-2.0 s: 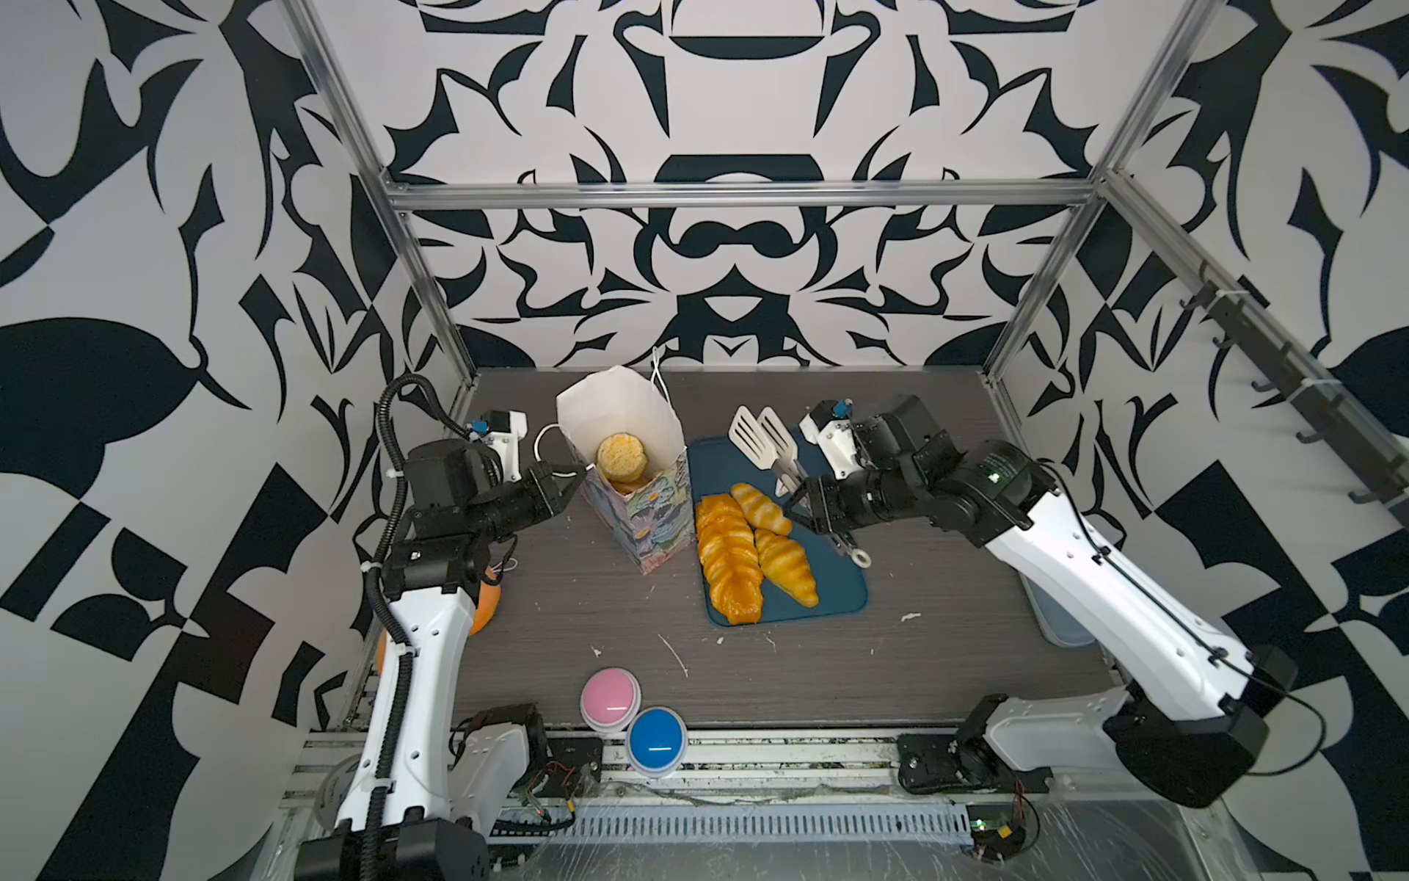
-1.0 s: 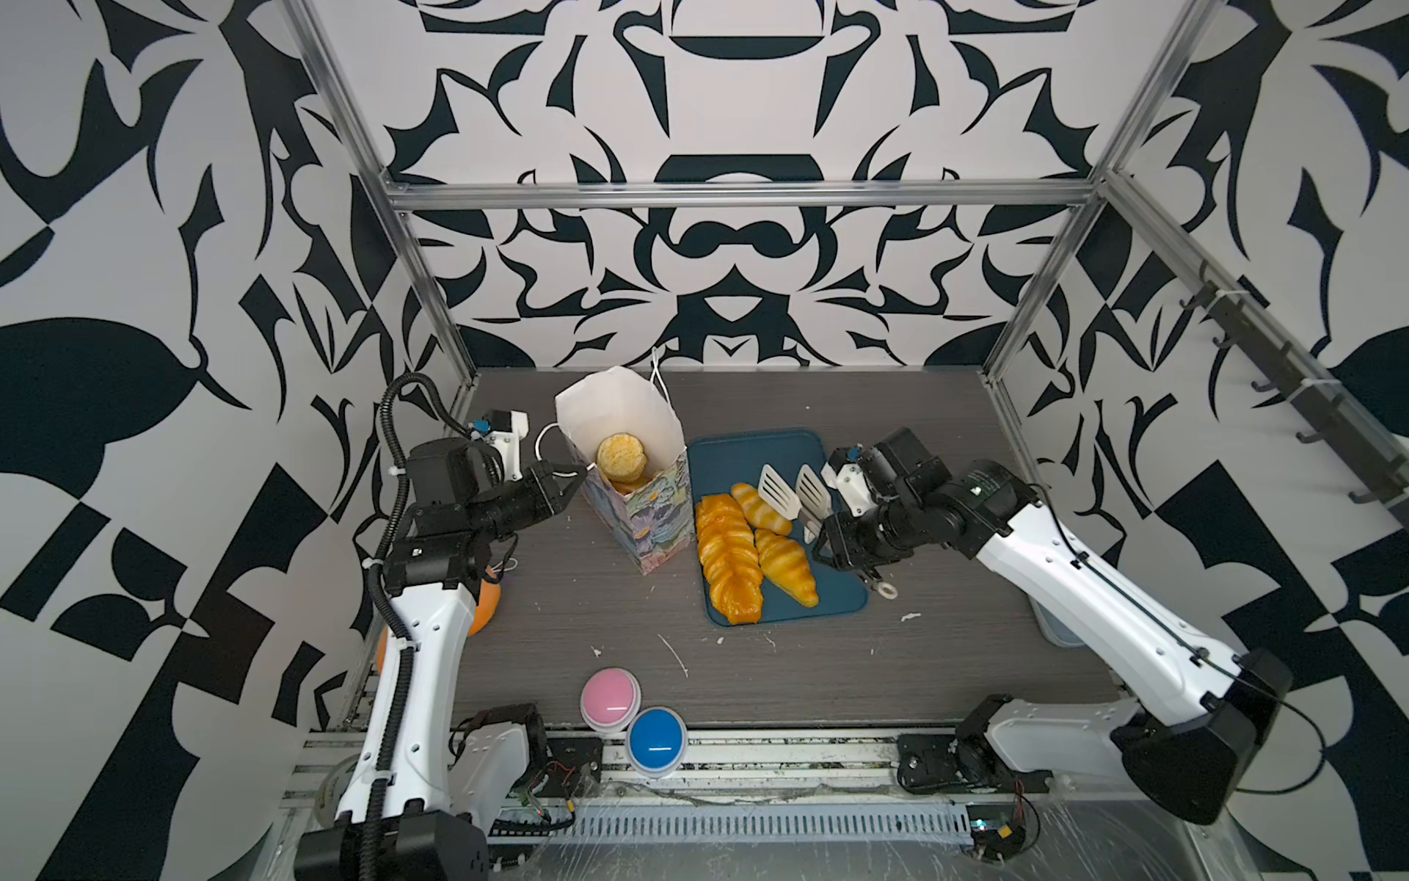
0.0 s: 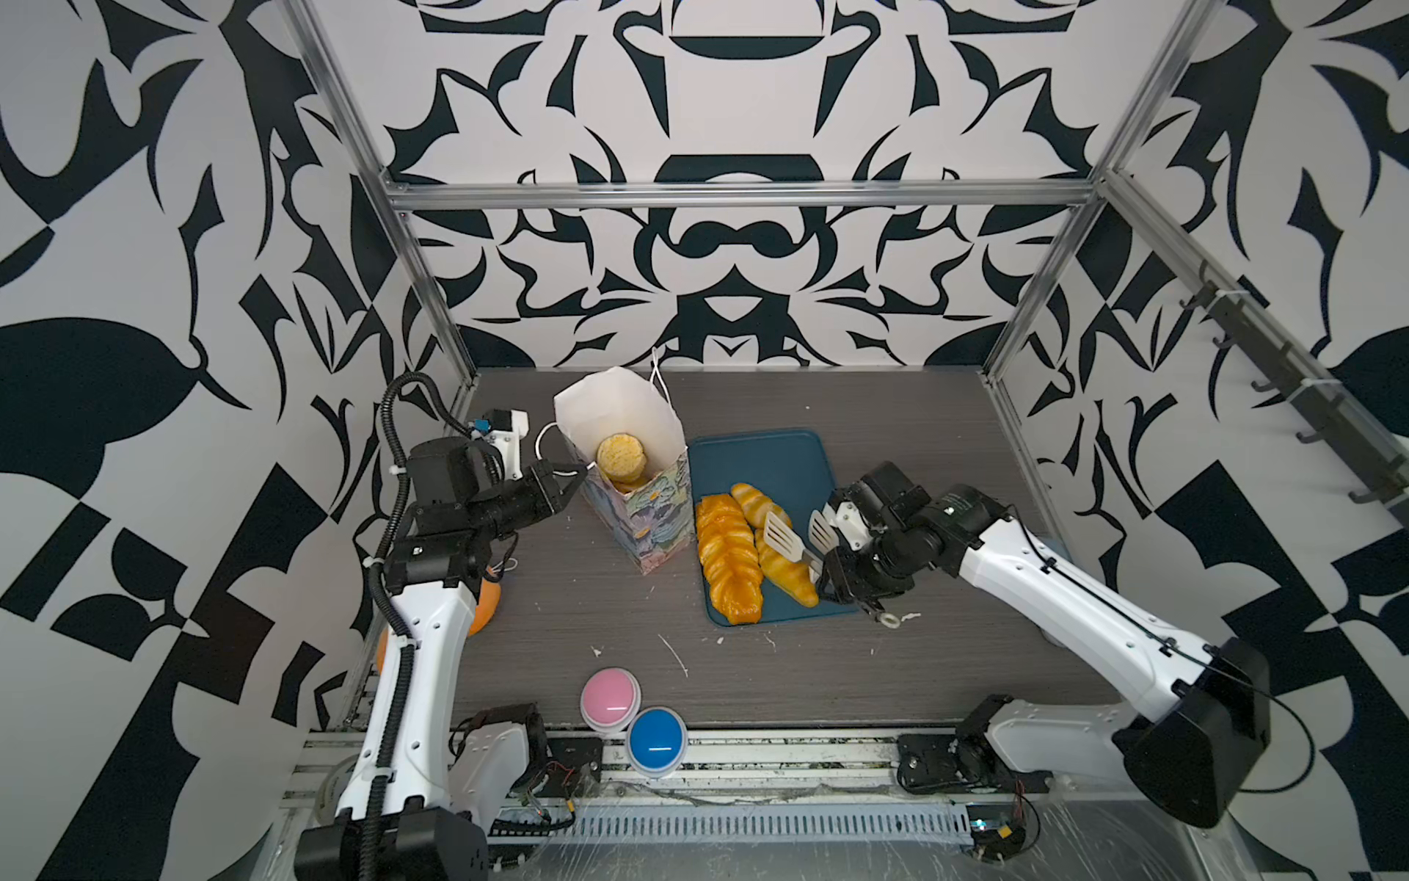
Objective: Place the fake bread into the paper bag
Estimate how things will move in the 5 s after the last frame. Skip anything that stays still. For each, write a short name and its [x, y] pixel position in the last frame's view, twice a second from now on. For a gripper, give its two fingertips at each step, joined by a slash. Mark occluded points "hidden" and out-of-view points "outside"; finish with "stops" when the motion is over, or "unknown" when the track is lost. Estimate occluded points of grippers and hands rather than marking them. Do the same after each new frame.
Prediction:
medium croissant-shaped bread: [786, 566] [786, 566] [786, 566] [786, 566] [786, 559] [784, 531] [773, 492] [752, 455] [729, 419] [694, 407] [655, 402]
white slotted tongs: [823, 557] [821, 566] [820, 572] [819, 577] [821, 574] [825, 553] [820, 522] [803, 489] [783, 456] [749, 444] [712, 438]
robot's right gripper: [820, 595]/[848, 591] [819, 603]/[848, 599] [817, 613]/[845, 609] [817, 613]/[839, 610] [823, 607]/[840, 605] [828, 591]/[845, 589] [821, 558]/[837, 556] [812, 522]/[825, 520] [791, 495]/[803, 493] [743, 487]/[755, 484] [710, 483]/[721, 479]

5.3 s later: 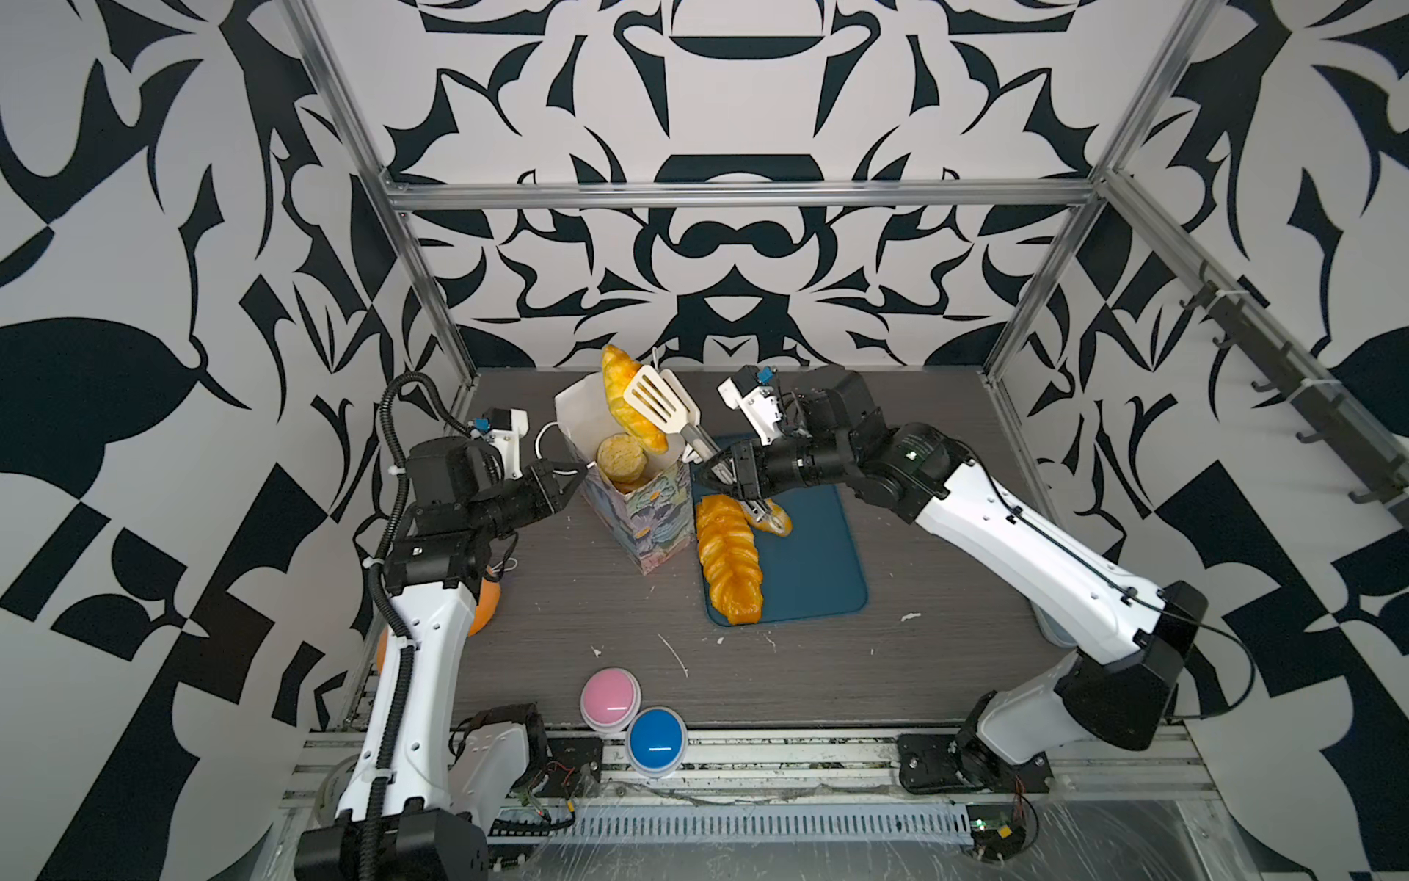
medium croissant-shaped bread: [632, 399] [629, 402] [626, 406] [625, 414] [627, 447] [626, 463] stops
white slotted tongs: [689, 434] [683, 436] [677, 437] [674, 438] [674, 437] [681, 434] [721, 409] [772, 405] [801, 433] [809, 459] [814, 484]
robot's right gripper: [694, 477]/[706, 474] [681, 477]/[694, 475] [678, 479]/[693, 477] [677, 479]/[695, 477] [676, 479]/[696, 476] [678, 478]/[697, 475] [712, 453]/[730, 448] [774, 441]/[792, 442] [793, 468]/[811, 472] [802, 496]/[822, 501] [808, 518]/[829, 523]

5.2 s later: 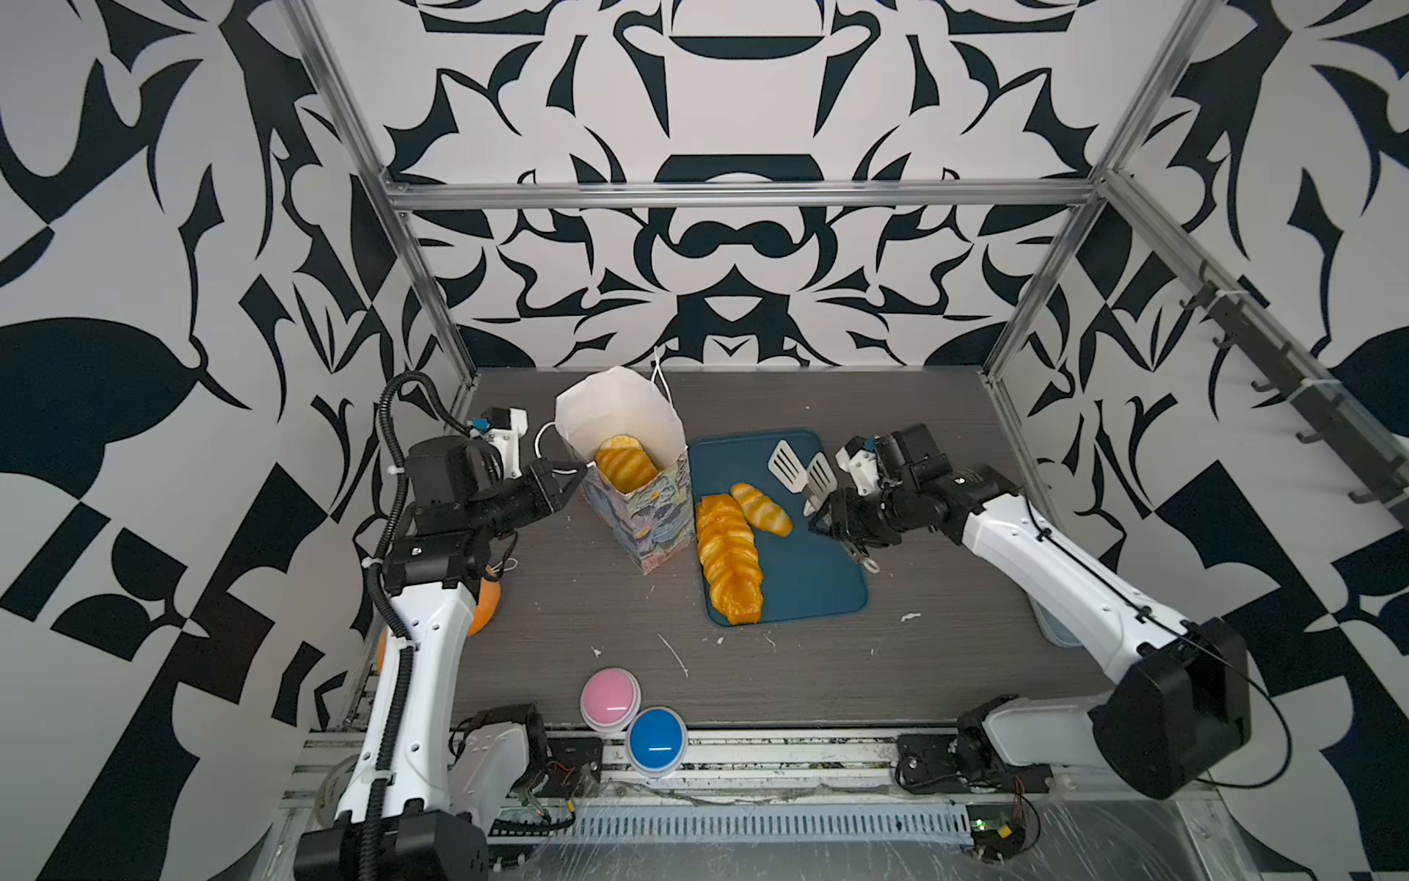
small bread roll: [762, 509] [762, 509] [762, 509] [762, 509] [762, 507] [762, 503] [760, 483] [758, 455] [757, 423] [751, 381] [725, 357]
white slotted tongs: [817, 493] [809, 511] [801, 529] [794, 535] [794, 539] [800, 534] [803, 521] [805, 504] [808, 484] [807, 456] [784, 439]
robot's right gripper: [810, 527]/[833, 532] [810, 551]/[834, 554] [800, 566]/[825, 566] [795, 563]/[819, 560] [800, 570]/[820, 565] [805, 566]/[820, 562] [806, 553]/[820, 550] [805, 540]/[819, 537] [808, 518]/[821, 515] [809, 489]/[823, 486] [780, 477]/[793, 472]

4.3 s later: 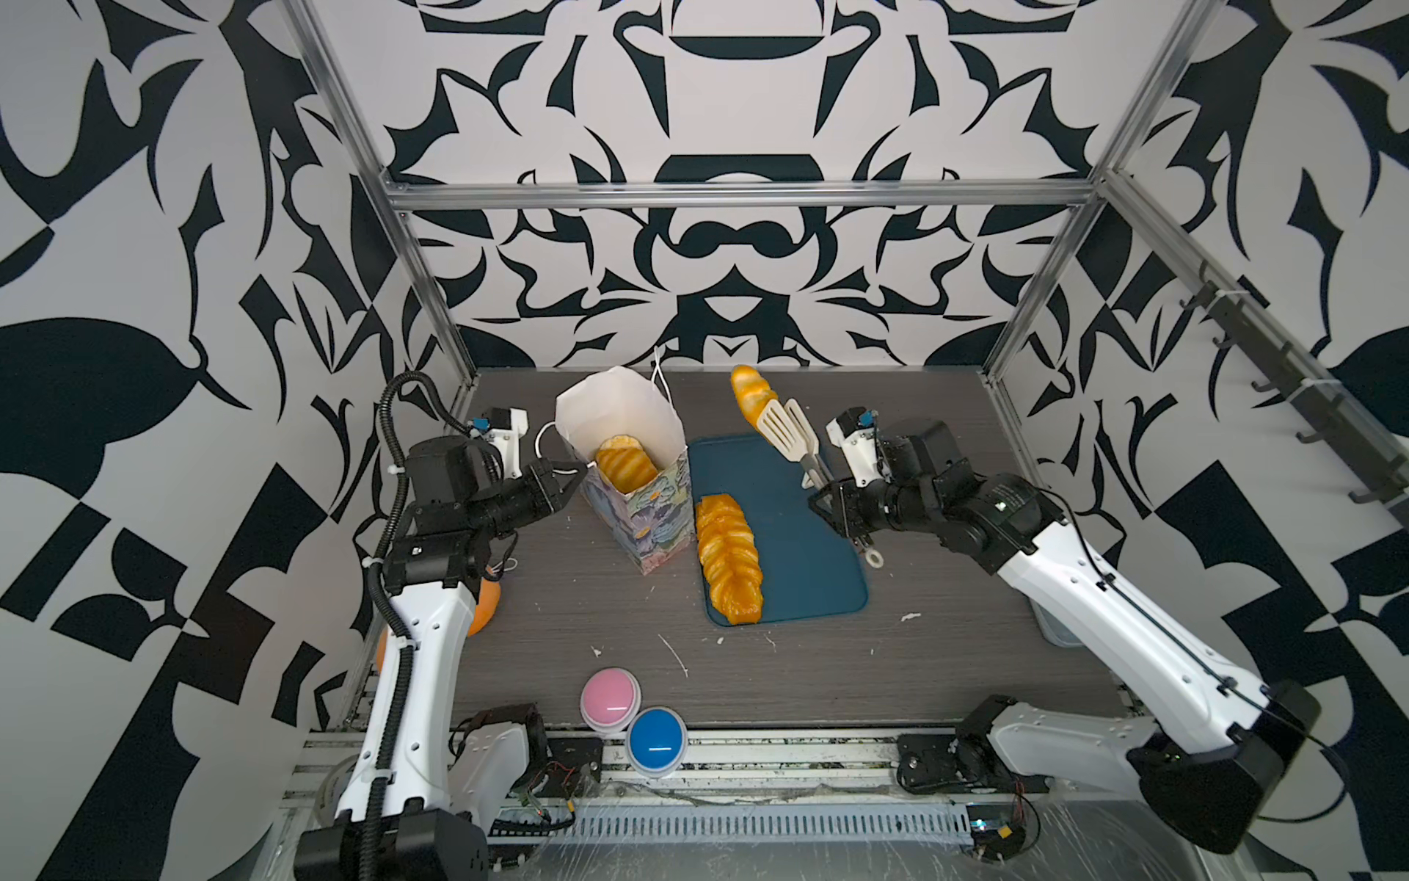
small bread roll: [757, 401] [742, 352] [702, 365] [664, 379] [639, 392] [634, 403] [630, 413] [633, 440] hidden hidden hidden
white slotted tongs: [812, 469] [799, 436] [765, 443] [733, 451] [710, 459] [703, 466] [699, 469] [698, 469] [714, 460] [746, 454] [777, 464]
robot's right gripper: [809, 502]/[823, 499] [798, 476]/[811, 471] [756, 488]/[768, 481] [724, 499]/[736, 491] [712, 502]/[724, 495] [705, 508]/[718, 501] [701, 509]/[717, 501] [700, 509]/[718, 500] [715, 501]/[732, 492] [747, 497]/[765, 487] [778, 504]/[797, 495]

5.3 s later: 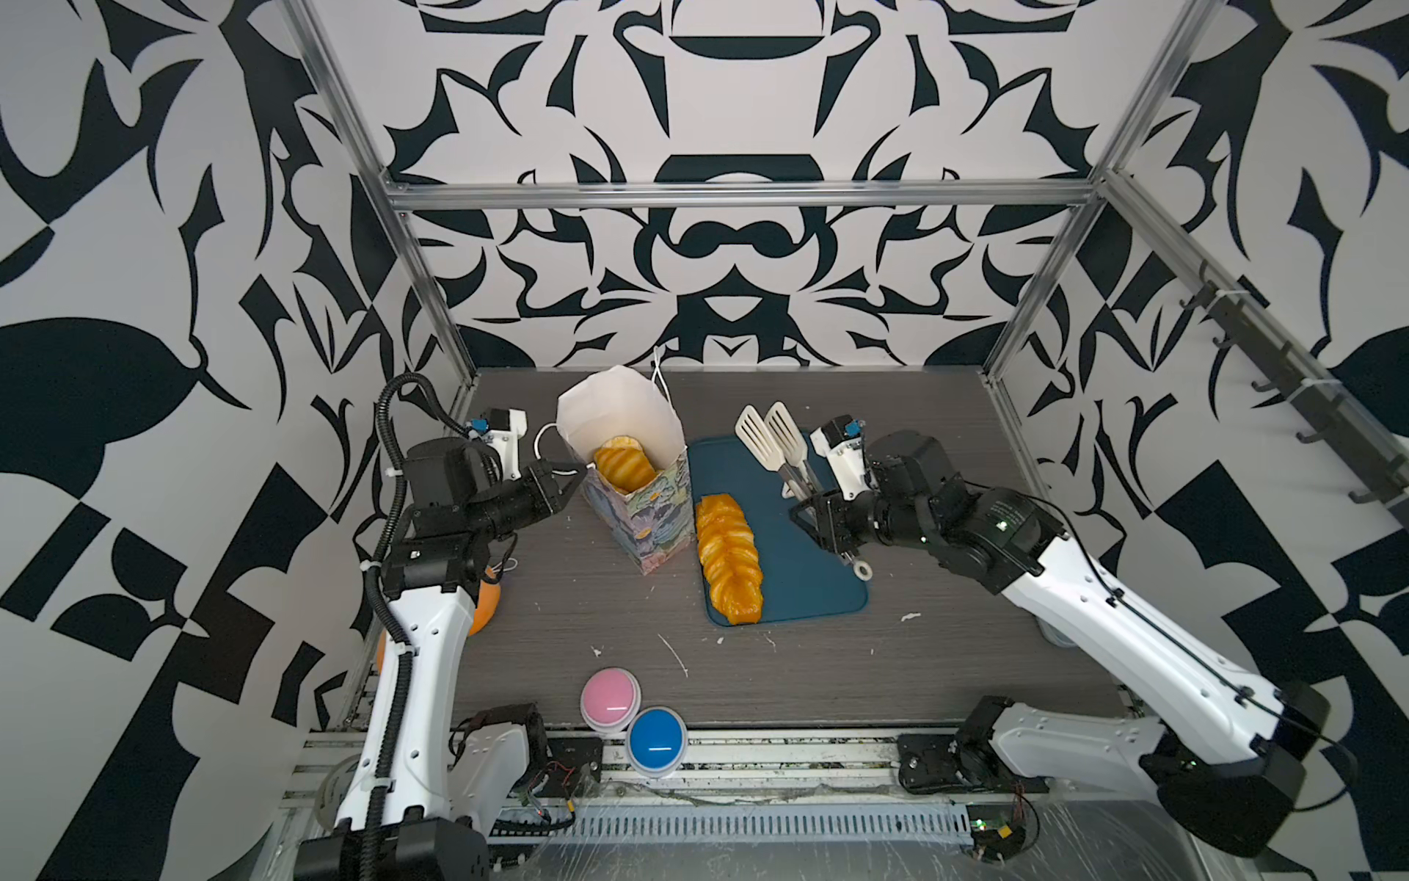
large braided bread loaf: [729, 557] [729, 557] [729, 557] [729, 557] [729, 557] [729, 557] [729, 557] [729, 557] [729, 557] [731, 546] [744, 514]
white slotted tongs: [795, 474] [796, 495] [797, 516] [794, 534] [789, 552] [782, 568] [781, 571] [779, 575] [779, 573] [786, 562] [800, 535]
robot's right gripper: [791, 513]/[811, 506] [797, 530]/[816, 526] [793, 550]/[811, 547] [788, 568]/[806, 567] [786, 584]/[804, 583] [776, 601]/[794, 600] [776, 605]/[795, 604] [773, 606]/[790, 605] [776, 605]/[788, 605] [785, 595]/[794, 594] [800, 566]/[810, 565]

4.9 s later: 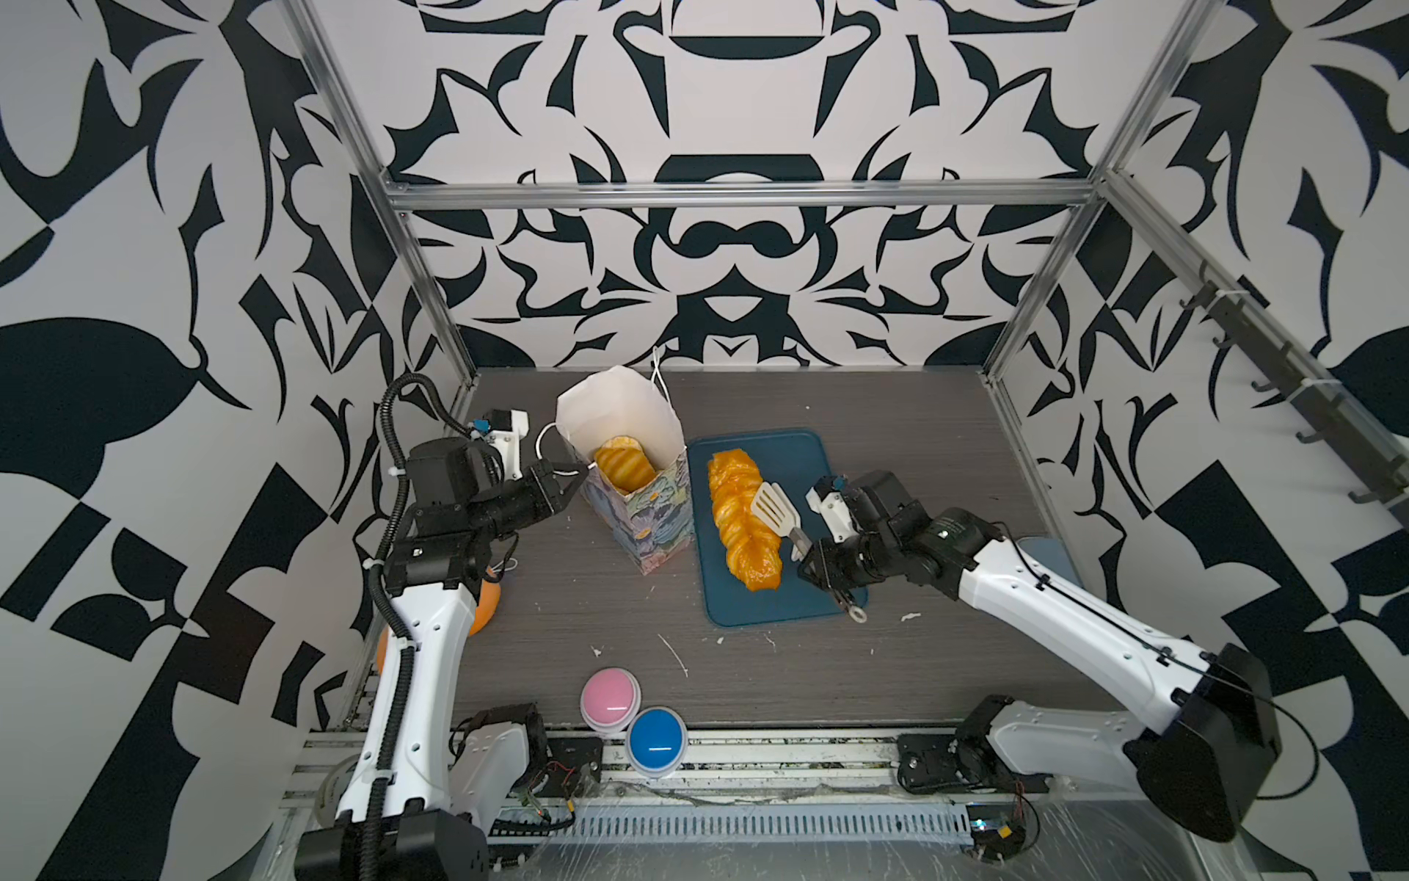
large braided bread loaf: [744, 520] [744, 493] [736, 446] [725, 402] [671, 378] [625, 387] [616, 395] [620, 403] [621, 409] stops
white slotted tongs: [799, 540] [804, 515] [804, 476] [799, 439] [748, 412] [700, 409] [687, 413] [687, 421] [685, 426] [684, 430] [694, 438]
robot's right gripper: [799, 572]/[808, 571] [802, 548]/[811, 547] [801, 508]/[811, 506] [798, 479]/[808, 477] [749, 453]/[758, 450] [701, 451]/[710, 448] [684, 457]/[694, 455] [689, 463]/[699, 461] [691, 467]/[701, 465] [679, 466]/[689, 465] [692, 476]/[703, 474]

